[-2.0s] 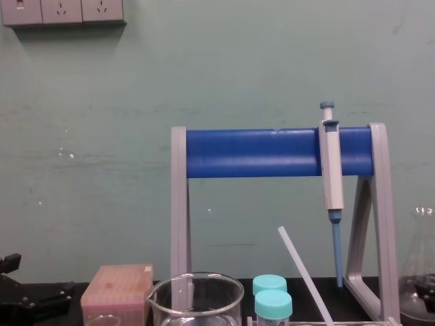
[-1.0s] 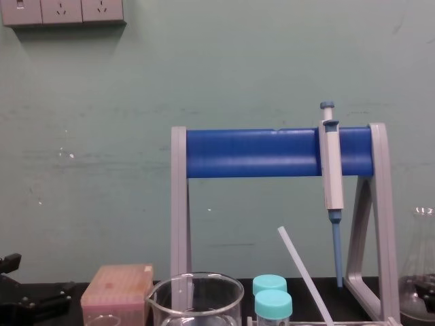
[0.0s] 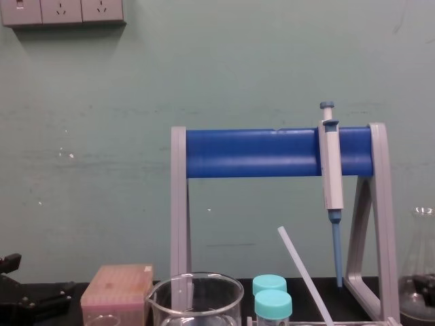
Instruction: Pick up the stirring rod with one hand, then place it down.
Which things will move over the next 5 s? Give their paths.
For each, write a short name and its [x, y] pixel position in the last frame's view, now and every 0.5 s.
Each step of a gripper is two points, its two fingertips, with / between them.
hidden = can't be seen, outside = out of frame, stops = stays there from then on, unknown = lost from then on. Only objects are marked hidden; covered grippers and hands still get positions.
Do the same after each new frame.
white stirring rod: [326, 315] [326, 315] [326, 315] [326, 315] [326, 315] [326, 315] [327, 314] [325, 273] [350, 203] [388, 155] [400, 165]
right black gripper: [425, 296]/[415, 282] [345, 256]/[372, 241] [283, 257]/[326, 240] [274, 261]/[312, 245] [266, 263]/[301, 248] [270, 262]/[293, 251] [279, 259]/[289, 254] [288, 209]/[295, 206] [321, 138]/[329, 134] [361, 91]/[369, 88] [373, 103]/[380, 100]

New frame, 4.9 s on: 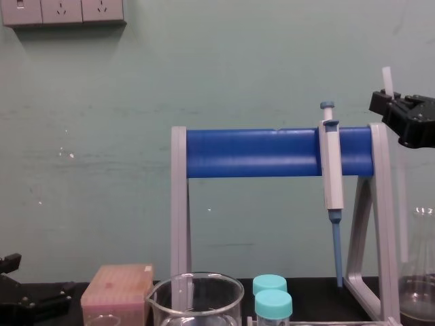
white stirring rod: [399, 164] [402, 170] [399, 171] [398, 174] [397, 176] [395, 178] [388, 191] [376, 209] [362, 228] [344, 250] [336, 283]
right black gripper: [372, 102]/[380, 99] [374, 107]/[381, 105] [372, 110]/[379, 107] [370, 113]/[378, 110] [369, 116]/[377, 113] [367, 118]/[375, 115] [359, 128]/[367, 126] [348, 144]/[355, 141] [335, 158]/[342, 155] [316, 182]/[323, 178] [304, 215]/[312, 212]

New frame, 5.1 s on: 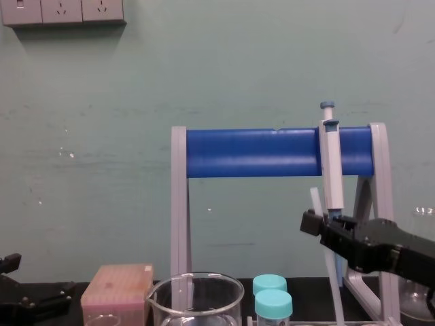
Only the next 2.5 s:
white stirring rod: [334, 289] [333, 303] [331, 309] [325, 312] stops
right black gripper: [302, 222]/[310, 219] [299, 239]/[306, 235] [295, 245]/[304, 241] [288, 247]/[305, 236] [299, 245]/[330, 229] [372, 230]/[416, 213]

